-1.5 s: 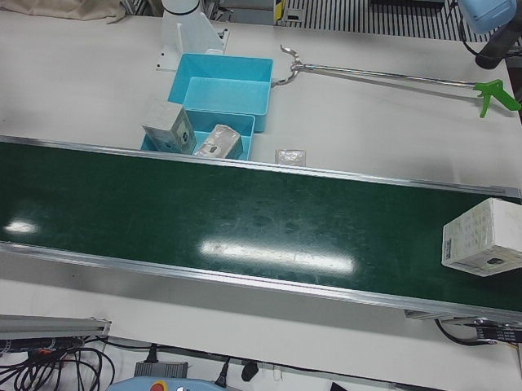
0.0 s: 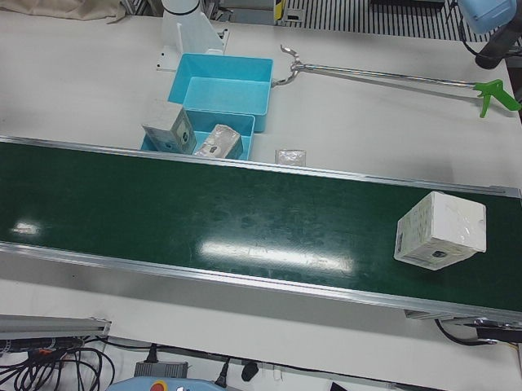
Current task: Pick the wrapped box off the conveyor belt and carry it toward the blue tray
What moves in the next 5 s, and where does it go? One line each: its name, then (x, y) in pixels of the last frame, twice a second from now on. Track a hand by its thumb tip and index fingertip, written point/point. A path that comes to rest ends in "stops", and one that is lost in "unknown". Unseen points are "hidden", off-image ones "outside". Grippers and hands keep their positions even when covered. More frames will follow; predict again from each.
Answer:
large white wrapped box: (440, 231) (422, 228) (406, 226) (389, 224) (372, 222) (354, 220) (336, 218) (319, 216) (302, 213) (284, 212) (266, 210)
small plastic-wrapped box: (290, 160) (290, 160) (290, 160) (290, 160) (295, 161) (303, 162) (320, 162) (352, 163) (385, 163) (395, 163) (387, 162)
metal reacher tool with green handle: (397, 79) (399, 82) (403, 106) (407, 136) (415, 149) (425, 151) (442, 149) (472, 144) (502, 138) (504, 138) (484, 142)

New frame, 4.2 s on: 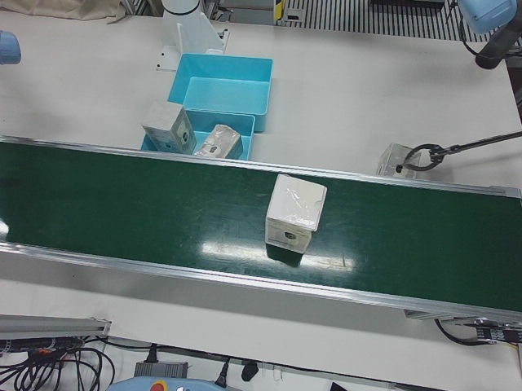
large white wrapped box: (294, 213) (276, 211) (258, 209) (241, 207) (224, 205) (208, 203) (193, 201) (177, 199) (161, 198) (146, 196) (130, 194)
small plastic-wrapped box: (399, 164) (391, 163) (384, 162) (435, 169) (463, 173) (463, 173) (463, 173) hidden hidden hidden hidden
metal reacher tool with green handle: (515, 136) (496, 140) (476, 144) (501, 152) (494, 142) (455, 117) (416, 92) (400, 81) stops

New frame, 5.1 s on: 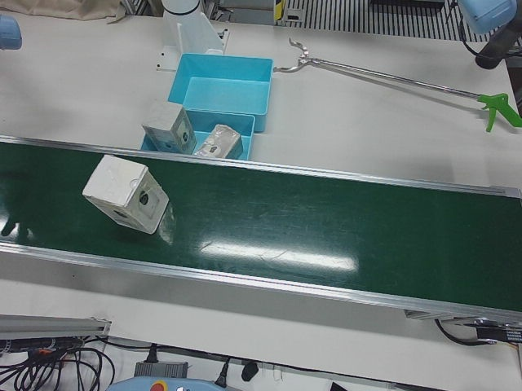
large white wrapped box: (126, 193) (111, 191) (95, 190) (81, 188) (66, 186) (52, 184) (39, 182) (25, 181) (16, 173) (15, 153) (14, 132)

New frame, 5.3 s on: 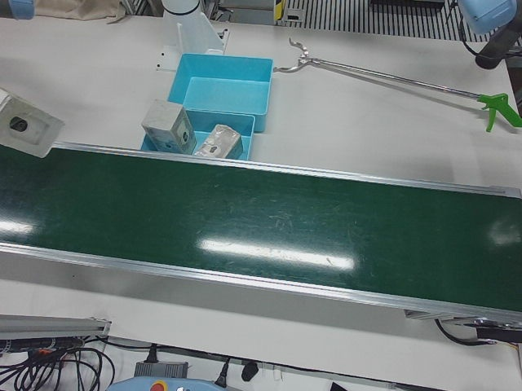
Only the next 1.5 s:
large white wrapped box: (14, 119) (91, 105) (153, 96) (152, 110)
left white robot hand: outside outside (149, 55)/(136, 91) (138, 58)/(127, 88)

